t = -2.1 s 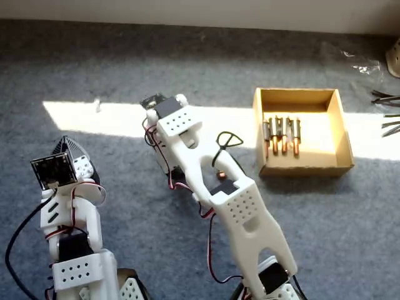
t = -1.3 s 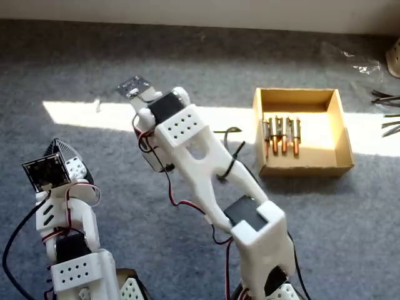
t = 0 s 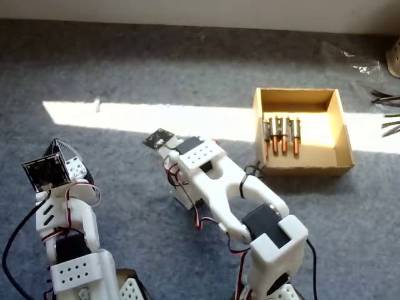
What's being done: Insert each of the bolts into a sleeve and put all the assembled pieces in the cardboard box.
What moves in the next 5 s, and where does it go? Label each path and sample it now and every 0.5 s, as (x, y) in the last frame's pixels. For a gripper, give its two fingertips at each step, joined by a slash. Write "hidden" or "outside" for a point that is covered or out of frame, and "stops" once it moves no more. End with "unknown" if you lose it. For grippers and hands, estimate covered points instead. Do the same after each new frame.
black sleeve: hidden hidden hidden hidden hidden (224, 166) (240, 168) (258, 170) (266, 175) (273, 177) (280, 179)
left gripper: (54, 139)/(57, 139) (54, 139)/(57, 139) (54, 139)/(57, 139) (54, 139)/(57, 139) (67, 139)/(70, 139) (89, 138)/(92, 138) (116, 138)/(118, 138) (146, 138)/(149, 139) (180, 140)/(184, 141) (192, 146)/(202, 145) (204, 152)/(221, 149)
right gripper: (193, 186)/(208, 173) (193, 186)/(205, 176) (193, 185)/(202, 177) (191, 174)/(200, 166) (200, 169)/(210, 161) (217, 170)/(228, 164) (235, 172)/(247, 168) (251, 174)/(264, 171) (261, 178)/(273, 176) (267, 180)/(280, 179) (274, 182)/(286, 181)

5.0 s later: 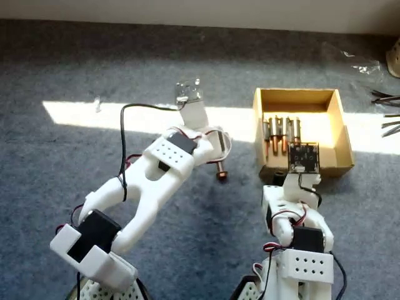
copper-colored bolt: (219, 161) (219, 161) (219, 161) (219, 161) (217, 163) (209, 162) (164, 158) (156, 161) (153, 171) (154, 182) (154, 182)
left gripper: (204, 152)/(221, 149) (206, 156)/(223, 154) (208, 160)/(225, 158) (211, 164)/(227, 163) (212, 165)/(221, 166) (203, 163)/(209, 167) (154, 156)/(155, 163) (148, 158)/(148, 164) (145, 158)/(143, 168) (145, 155)/(146, 169) (143, 161)/(149, 168)

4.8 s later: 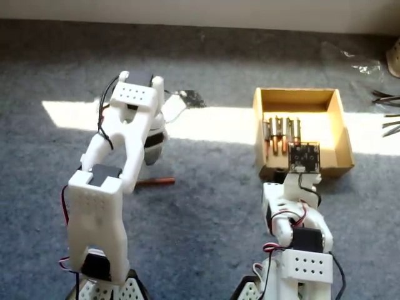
copper-colored bolt: (154, 182) (154, 182) (154, 182) (154, 182) (154, 182) (154, 182) (151, 190) (144, 196) (131, 196) (130, 193) (131, 174)
black sleeve: (280, 177) (280, 177) (280, 177) (280, 177) (280, 177) (280, 177) (280, 177) (280, 177) (280, 177) (275, 178) (248, 184)
left gripper: (143, 153)/(149, 164) (144, 172)/(148, 174) (143, 175)/(158, 166) (140, 178)/(163, 161) (138, 185)/(162, 165) (135, 192)/(161, 169) (136, 193)/(150, 179) (135, 191)/(141, 188) (131, 187)/(138, 189) (130, 184)/(137, 186) (130, 166)/(137, 168)
right gripper: (274, 179)/(286, 179) (274, 179)/(286, 179) (274, 179)/(286, 179) (274, 179)/(286, 179) (274, 179)/(286, 179) (274, 179)/(286, 179) (274, 179)/(286, 179) (274, 179)/(286, 179) (274, 179)/(286, 179) (269, 181)/(281, 180) (241, 187)/(254, 184)

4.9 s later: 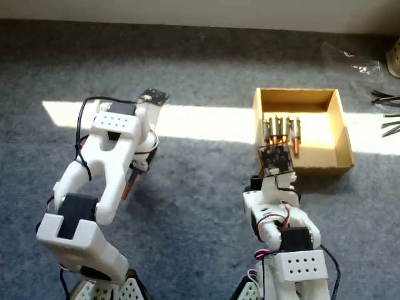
copper-colored bolt: (132, 180) (127, 151) hidden (143, 119) (152, 122) (163, 129) (174, 136) (181, 140) stops
black sleeve: (256, 184) (219, 185) (200, 166) (189, 171) (194, 161) (192, 164) (190, 167) (189, 169) (190, 167) (190, 167) (188, 169)
left gripper: (131, 172)/(138, 174) (127, 142)/(134, 144) (132, 119)/(139, 121) (136, 112)/(147, 114) (143, 114)/(155, 114) (155, 121)/(167, 121) (167, 127)/(179, 128) (174, 131)/(186, 133) stops
right gripper: (249, 187)/(262, 184) (212, 189)/(224, 182) (192, 168)/(206, 161) (181, 172)/(195, 165) (186, 163)/(200, 156) (184, 165)/(197, 157) (183, 167)/(195, 159) (182, 169)/(193, 160) stops

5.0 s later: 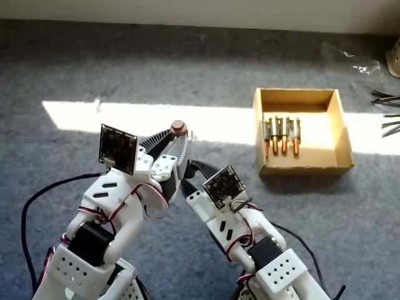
copper-colored bolt: (181, 139) (182, 141) (184, 142) (177, 148) (178, 144) (181, 148) (194, 158) (194, 167) (198, 175) (248, 141) (294, 112)
black sleeve: (188, 169) (189, 166) (189, 167) (189, 167) (189, 167) (189, 167) (195, 166) (195, 168) (198, 172) (248, 139) (294, 110)
left gripper: (174, 130)/(186, 131) (175, 131)/(187, 132) (176, 133)/(188, 134) (168, 131)/(190, 133) (168, 131)/(190, 133) (173, 136)/(187, 136) (189, 144)/(204, 148) (186, 137)/(208, 146) (173, 131)/(197, 139) (155, 134)/(167, 138) (142, 137)/(145, 137)
right gripper: (180, 170)/(193, 161) (181, 167)/(193, 158) (181, 167)/(193, 158) (181, 167)/(193, 158) (181, 167)/(193, 158) (181, 167)/(193, 158) (188, 165)/(202, 156) (188, 169)/(201, 163) (189, 171)/(204, 163) (240, 140)/(254, 136) (287, 112)/(301, 112)

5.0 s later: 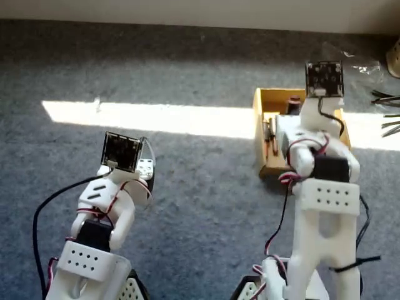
copper-colored bolt: (293, 112) (301, 120) (309, 127) (313, 129) (313, 133) (315, 135) (319, 137) hidden hidden hidden hidden
black sleeve: (294, 109) (302, 115) (310, 120) (313, 123) (314, 127) (314, 128) hidden hidden hidden hidden hidden
left gripper: (142, 137)/(145, 137) (140, 136)/(142, 136) (138, 134)/(140, 134) (138, 135)/(140, 135) (138, 135)/(140, 135) (138, 135)/(140, 135) (134, 134)/(137, 134) (124, 130)/(127, 130) (110, 126)/(113, 126) (86, 126)/(89, 126) (80, 123)/(83, 123)
right gripper: (287, 112)/(300, 111) (296, 116)/(308, 117) (304, 120)/(316, 122) (307, 123)/(320, 124) (308, 127)/(320, 128) (306, 128)/(323, 130) (303, 124)/(324, 126) (298, 112)/(319, 112) (287, 99)/(308, 96) (276, 104)/(299, 101) (270, 125)/(290, 123)

